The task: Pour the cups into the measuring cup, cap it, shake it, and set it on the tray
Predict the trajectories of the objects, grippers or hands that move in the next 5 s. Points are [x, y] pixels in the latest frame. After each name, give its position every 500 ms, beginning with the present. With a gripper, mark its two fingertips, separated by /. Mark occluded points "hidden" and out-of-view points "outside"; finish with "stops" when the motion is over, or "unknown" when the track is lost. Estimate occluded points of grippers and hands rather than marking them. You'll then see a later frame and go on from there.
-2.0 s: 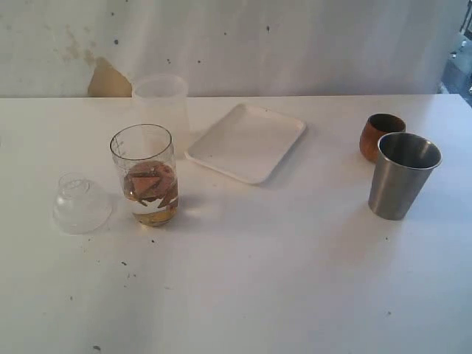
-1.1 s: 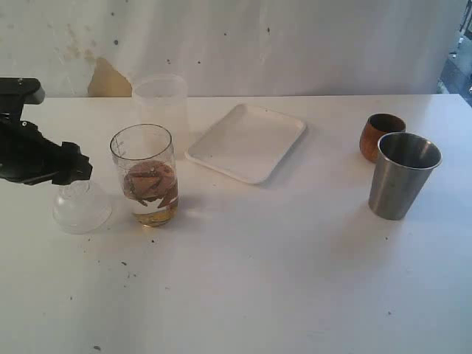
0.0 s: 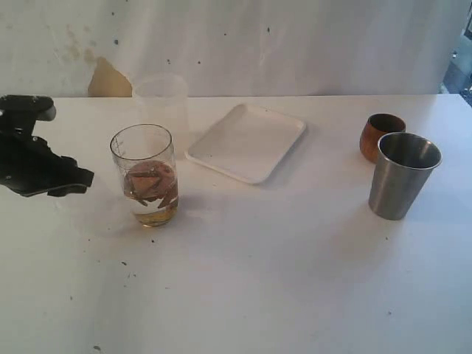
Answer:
clear domed shaker lid: [81, 203] [66, 98] [115, 122] [137, 130] [139, 129] [141, 128] [141, 128] stops
robot's left gripper: [63, 181]/[87, 185] [34, 76]/[63, 78] [100, 96]/[126, 103] [112, 107]/[137, 115] [118, 109]/[144, 116] [109, 85]/[147, 99] [133, 82]/[134, 82] [150, 94]/[150, 94] [153, 97]/[153, 97] [143, 73]/[143, 73] [152, 97]/[152, 97]

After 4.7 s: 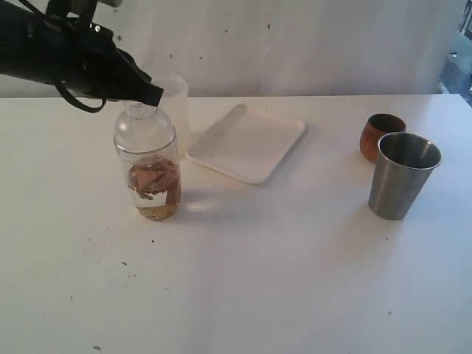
clear domed shaker lid: [144, 126] [145, 126] [145, 126] [145, 125] [146, 125] [148, 123] [149, 123] [150, 122] [150, 122] [146, 106] [123, 50]
clear measuring shaker cup with brown pieces: [150, 171] [151, 171] [151, 171] [151, 171] [152, 171] [154, 170] [155, 169] [156, 169] [156, 169] [151, 156] [125, 104]
robot's left gripper: [147, 83]/[147, 83] [148, 85]/[148, 85] [84, 96]/[150, 107] [107, 167]/[168, 185] [119, 177]/[177, 191] [133, 162]/[190, 174] [139, 159]/[195, 172] [138, 155]/[195, 166] [135, 156]/[192, 164] [140, 156]/[187, 164] [65, 59]/[123, 64]

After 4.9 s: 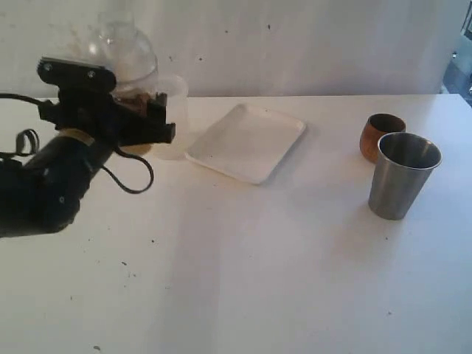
clear measuring shaker cup with brown pieces: [128, 108] [111, 92] [93, 75] [82, 64] [79, 60] [78, 55] [77, 50] [76, 44] [75, 37] [75, 31] [76, 22]
robot's left gripper: [102, 85]/[159, 96] [30, 52]/[83, 65] [73, 55]/[109, 85] [80, 36]/[106, 75] [82, 32]/[99, 75] [90, 31]/[98, 74] [91, 24]/[97, 68] [89, 16]/[96, 60] [91, 11]/[93, 55] [92, 9]/[92, 53] [96, 10]/[92, 52]

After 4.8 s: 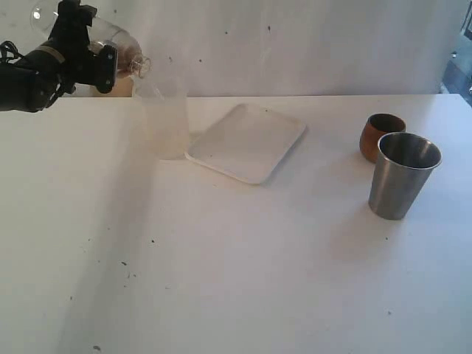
clear domed shaker lid: [128, 57] [128, 42] [125, 30] [121, 17] [119, 11] [119, 13] [122, 19] [135, 34] [135, 49] [142, 58] [150, 50]
clear measuring shaker cup with brown pieces: [75, 29] [77, 13] [82, 4] hidden hidden hidden hidden [103, 3] [106, 10] [114, 15] [114, 12]
robot's left gripper: [94, 10]/[91, 52] outside/[90, 34] outside/[86, 17] outside/[79, 1] outside outside outside outside/[97, 5] outside/[100, 20] outside/[108, 30] outside/[112, 34]

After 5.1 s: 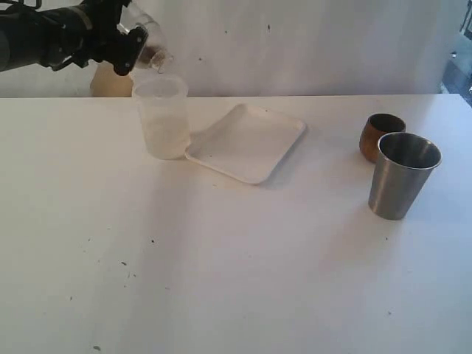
clear domed shaker lid: [151, 49] hidden hidden hidden hidden [220, 1] [238, 57] [243, 66] [247, 76] [251, 83] [251, 83]
clear measuring shaker cup with brown pieces: [114, 11] [111, 9] [107, 6] [104, 4] [184, 16] [225, 53] [243, 111] [245, 118] [247, 125] [249, 131] [249, 131]
robot's left gripper: outside/[115, 34] [132, 5]/[108, 40] outside/[129, 41] outside outside [210, 31]/[258, 36] [231, 94]/[271, 101] [237, 103]/[276, 117] [233, 99]/[280, 115] [229, 51]/[281, 68] outside

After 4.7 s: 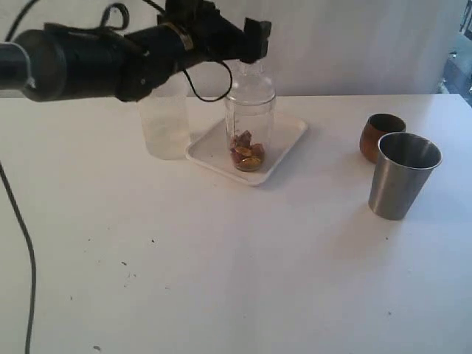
robot's left gripper: [221, 15]/[268, 27] outside outside outside outside outside outside stops

